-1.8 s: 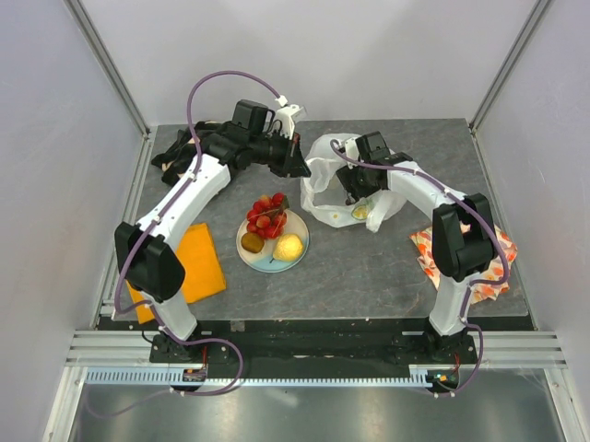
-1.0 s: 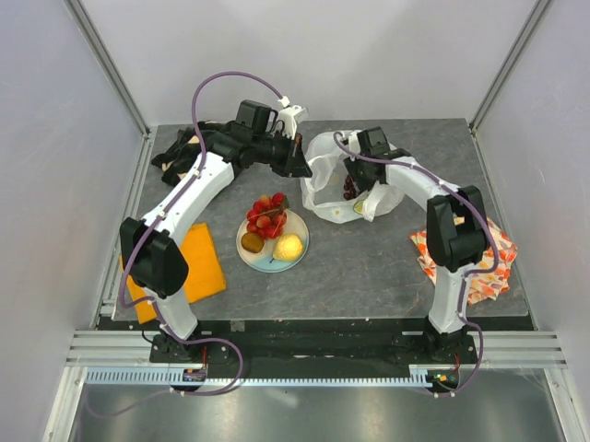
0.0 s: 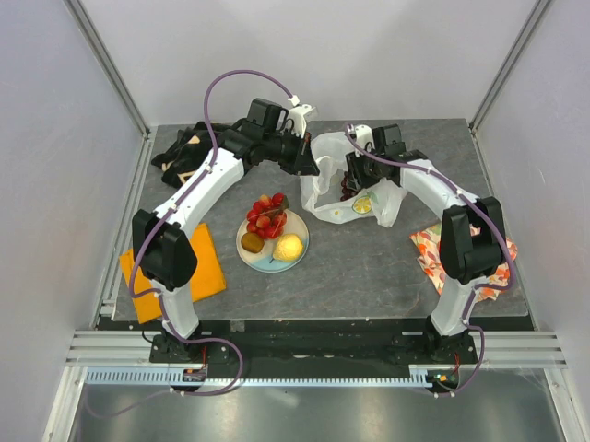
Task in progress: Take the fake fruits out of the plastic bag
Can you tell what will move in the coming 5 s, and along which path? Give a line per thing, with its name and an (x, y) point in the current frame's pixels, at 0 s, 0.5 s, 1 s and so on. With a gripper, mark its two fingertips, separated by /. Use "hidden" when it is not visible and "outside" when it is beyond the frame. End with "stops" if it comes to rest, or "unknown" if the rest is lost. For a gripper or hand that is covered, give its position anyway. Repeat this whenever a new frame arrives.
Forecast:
dark purple grape bunch: (350, 187) (352, 193) (355, 192) (350, 187) (348, 176) (359, 164) (353, 150) (324, 186) (283, 201) (244, 216) (254, 234)
white plastic bag: (355, 179) (356, 183) (357, 179) (355, 178) (358, 172) (361, 169) (365, 166) stops
robot's left gripper: (319, 172)/(319, 172) (319, 172)/(319, 172) (319, 172)/(319, 172) (319, 173)/(319, 173) (319, 168)/(319, 168) (322, 162)/(322, 162) (309, 140)/(328, 149) (276, 129)/(298, 143) (255, 133)/(278, 146) (238, 130)/(262, 141) (237, 130)/(260, 141)
robot's right gripper: (348, 185)/(354, 182) (370, 221)/(375, 218) (353, 197)/(377, 188) (351, 196)/(362, 192) (352, 176)/(360, 173) (363, 157)/(368, 154) (365, 144)/(370, 140) (336, 175)/(339, 171) (292, 201)/(293, 197) (254, 211)/(254, 206) (267, 229)/(266, 225)

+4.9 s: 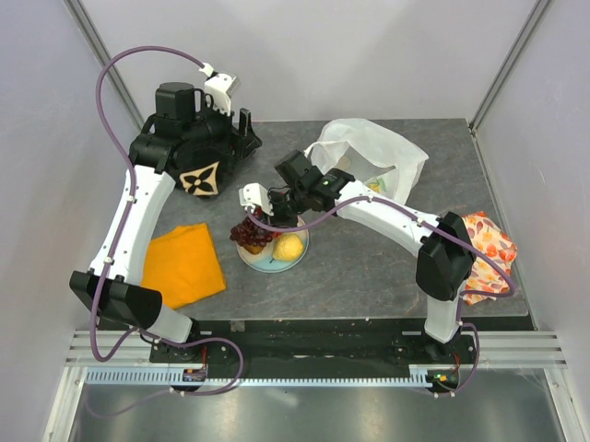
dark purple grape bunch: (252, 231) (264, 248) (267, 254) (267, 254) (267, 254) hidden hidden hidden hidden hidden hidden
red lychee bunch: (267, 215) (267, 214) (267, 212) (267, 212) (267, 212) (270, 208) (270, 208) (269, 208) (269, 204) (268, 203) (263, 201)
yellow lemon: (288, 247) (294, 243) (298, 241) (299, 241) (299, 240) hidden hidden hidden hidden hidden hidden
robot's right gripper: (266, 229)/(266, 225) (271, 235)/(270, 230) (272, 236)/(269, 222) (270, 232)/(267, 210) (260, 255)/(254, 236) (258, 280)/(248, 265) (260, 275)/(252, 265) (255, 268)/(255, 267) (251, 260)/(250, 259) (249, 257)/(248, 254) (252, 261)/(248, 250)

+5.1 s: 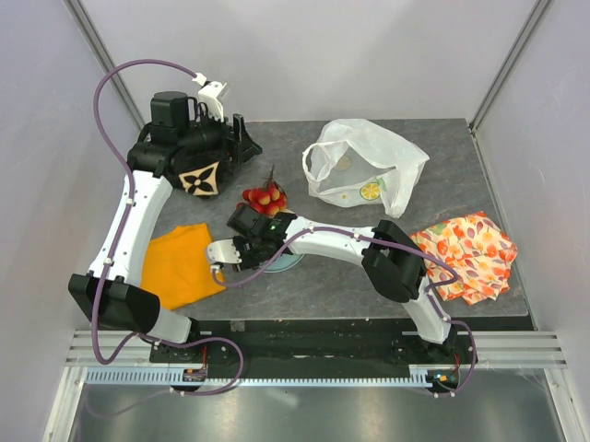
red lychee bunch: (263, 201) (262, 201) (262, 201) (262, 201) (262, 201) (262, 201) (264, 193) (267, 186) (271, 197) (267, 204) (265, 209)
robot's left gripper: (240, 140)/(261, 149) (217, 132)/(241, 137) (229, 158)/(250, 162) (245, 169)/(266, 173) (251, 167)/(268, 170) (259, 173)/(261, 173) (259, 158)/(259, 158) (262, 153)/(262, 153) (263, 179)/(263, 179) (265, 190)/(265, 190) (268, 205)/(268, 205)
robot's right gripper: (252, 261)/(248, 250) (248, 242)/(249, 222) (277, 184)/(289, 169) (294, 203)/(306, 192) (299, 209)/(312, 197) (300, 207)/(312, 195) (300, 207)/(312, 195) (300, 213)/(312, 202) stops

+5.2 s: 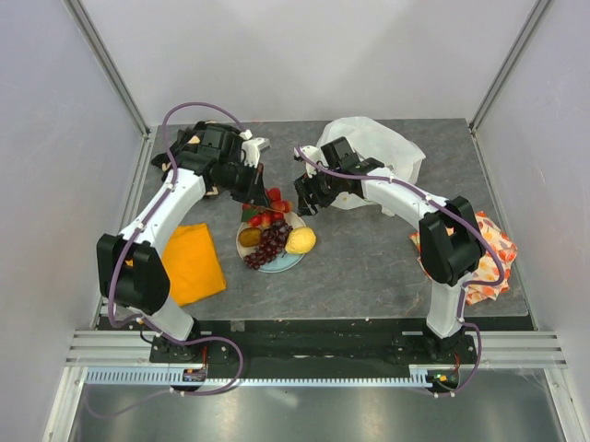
red lychee bunch: (266, 209) (265, 211) (263, 214) (256, 214) (254, 214) (254, 214) (255, 214) (257, 211) (260, 210) (264, 213) (268, 216)
robot's left gripper: (269, 205)/(269, 205) (269, 216)/(269, 216) (264, 218)/(273, 221) (261, 215)/(277, 220) (251, 183)/(269, 194) (236, 191)/(257, 204) (237, 210)/(251, 219) (244, 216)/(244, 216) (251, 201)/(251, 201) (256, 208)/(256, 208) (255, 221)/(258, 222)
robot's right gripper: (299, 214)/(312, 203) (306, 223)/(316, 210) (311, 231)/(321, 217) (310, 230)/(320, 216) (310, 231)/(319, 217) (309, 241)/(316, 224) (307, 251)/(317, 233) stops

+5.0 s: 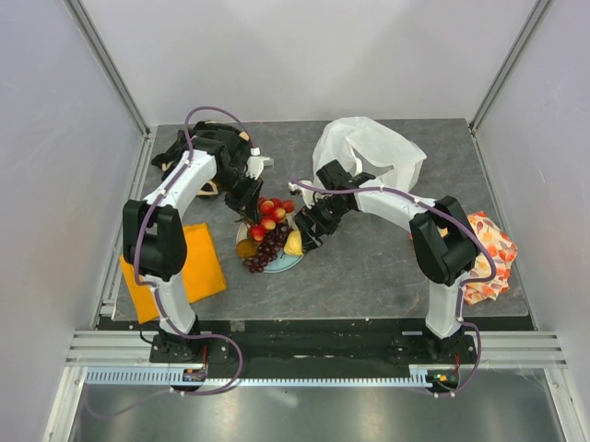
red lychee bunch: (268, 216) (263, 217) (260, 217) (258, 217) (257, 217) stops
white plastic bag: (369, 164) (369, 164) (369, 164) (369, 164) (369, 164) (369, 164) (369, 164) (369, 164) (370, 163) (373, 157) (379, 146)
robot's left gripper: (255, 221)/(257, 222) (249, 220)/(260, 225) (244, 217)/(258, 223) (240, 215)/(261, 224) (242, 214)/(263, 222) (244, 211)/(265, 218) (240, 199)/(262, 207) (237, 194)/(259, 202) (237, 195)/(260, 203) (241, 163)/(264, 173) (236, 134)/(261, 146)
robot's right gripper: (304, 252)/(316, 236) (303, 251)/(315, 236) (302, 251)/(314, 235) (302, 251)/(314, 235) (302, 250)/(314, 235) (301, 247)/(313, 231) (302, 240)/(314, 224) (304, 231)/(316, 216) (304, 232)/(316, 217) (317, 202)/(332, 187) (310, 175)/(326, 160)

